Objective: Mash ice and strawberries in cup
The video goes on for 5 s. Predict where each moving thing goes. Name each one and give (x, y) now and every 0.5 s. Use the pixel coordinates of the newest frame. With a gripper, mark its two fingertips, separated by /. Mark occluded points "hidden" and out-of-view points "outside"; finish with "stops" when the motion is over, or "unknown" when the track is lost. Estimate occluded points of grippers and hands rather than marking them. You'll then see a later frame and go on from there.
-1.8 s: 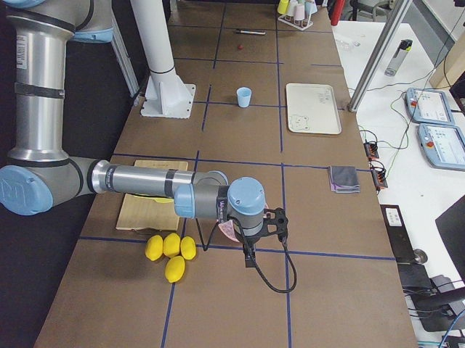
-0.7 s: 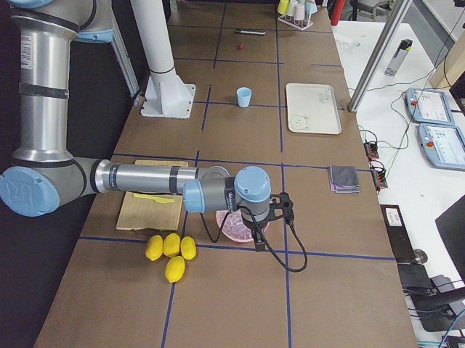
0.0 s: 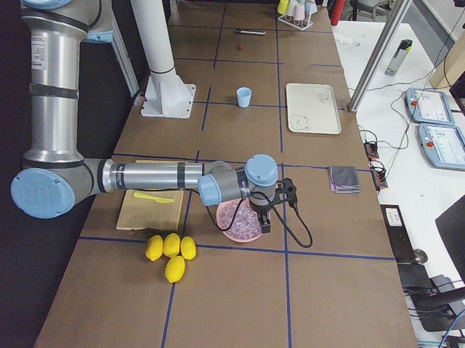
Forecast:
clear ice cube: (255, 217) (255, 217) (255, 217) (255, 217) (255, 217) (258, 211) (264, 199) (269, 188) (268, 161) (266, 130) (259, 107)
robot's right gripper: (259, 202)/(263, 225) (259, 202)/(260, 224) (256, 205)/(257, 225) (254, 207)/(255, 225) (253, 207)/(254, 223) (253, 213)/(254, 219) (260, 205)/(261, 211) (272, 178)/(273, 183) (275, 143)/(276, 148) (269, 122)/(271, 125) (259, 103)/(261, 106)

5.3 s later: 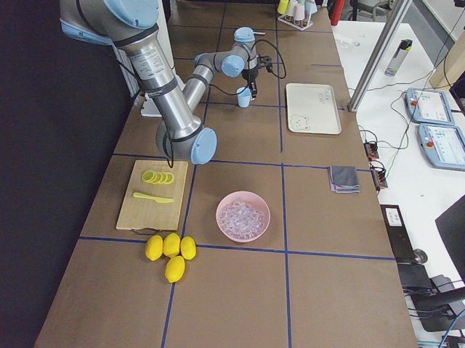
clear ice cube: (254, 98) (251, 95) (249, 93) (247, 91) hidden hidden hidden hidden hidden hidden hidden
robot's right gripper: (254, 95)/(255, 99) (251, 88)/(251, 91) (248, 88)/(248, 91) (245, 87)/(247, 93) (244, 82)/(246, 93) (252, 88)/(255, 100) (256, 111)/(262, 124) (254, 141)/(265, 155) (247, 173)/(262, 189) (243, 199)/(258, 215) (240, 203)/(254, 217)

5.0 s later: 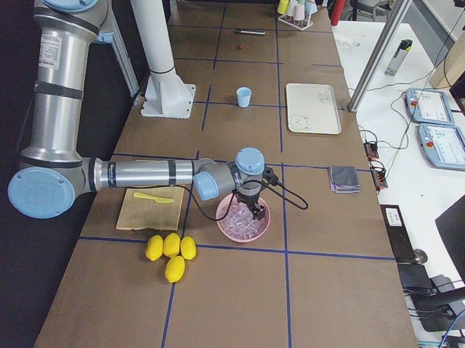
clear ice cube: (252, 215) (252, 215) (252, 215) (253, 213) (254, 206) (258, 170) (263, 134) (260, 107) (253, 86) (250, 88) (246, 90)
robot's right gripper: (240, 202)/(254, 217) (238, 204)/(251, 218) (238, 206)/(249, 217) (240, 208)/(246, 214) (245, 201)/(249, 205) (259, 163)/(261, 167) (263, 119)/(264, 123) (257, 93)/(257, 96) (253, 82)/(252, 85) (247, 86)/(246, 89) (245, 87)/(244, 93)

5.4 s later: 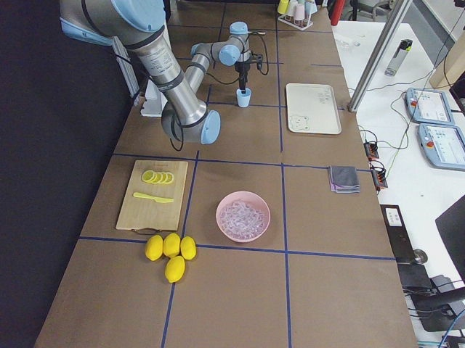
clear ice cube: (245, 227) (245, 227) (245, 227) (245, 227) (245, 227) (245, 227) (245, 227) (245, 227) (245, 227) (246, 225) (252, 207)
robot's right gripper: (245, 83)/(244, 94) (254, 85)/(253, 97) (263, 101)/(266, 115) (264, 132)/(271, 148) (257, 158)/(266, 176) (250, 190)/(259, 209) (240, 204)/(247, 225) (239, 206)/(245, 226) (237, 209)/(244, 228) (236, 210)/(242, 227) (238, 216)/(240, 221)

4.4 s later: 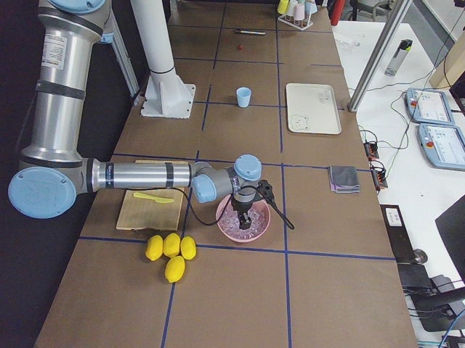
clear ice cube: (245, 227) (252, 210) (258, 192) (260, 167) (257, 134) (254, 101) (251, 90) (247, 88) (244, 93) hidden hidden
robot's right gripper: (236, 210)/(242, 227) (238, 215)/(240, 221) (245, 205)/(247, 209) (264, 164)/(265, 168) (263, 125)/(264, 129) (257, 97)/(257, 100) (251, 86)/(251, 88) (247, 88)/(247, 90) (246, 89)/(245, 93) (246, 84)/(245, 94) (256, 79)/(255, 91)

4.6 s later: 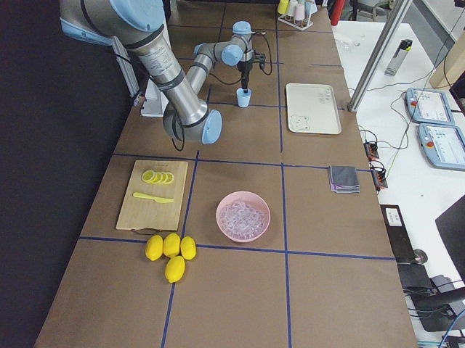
robot's left gripper: outside/(253, 3) outside/(254, 3) outside/(254, 4) outside/(256, 3) outside/(258, 3) outside/(261, 2) outside/(264, 2) (266, 12)/(262, 16) (257, 28)/(254, 33) (250, 37)/(247, 44) (246, 42)/(244, 49)
robot's right gripper: (247, 82)/(246, 93) (258, 81)/(257, 93) (268, 101)/(270, 115) (268, 146)/(277, 164) (254, 195)/(263, 216) (232, 221)/(235, 246) stops

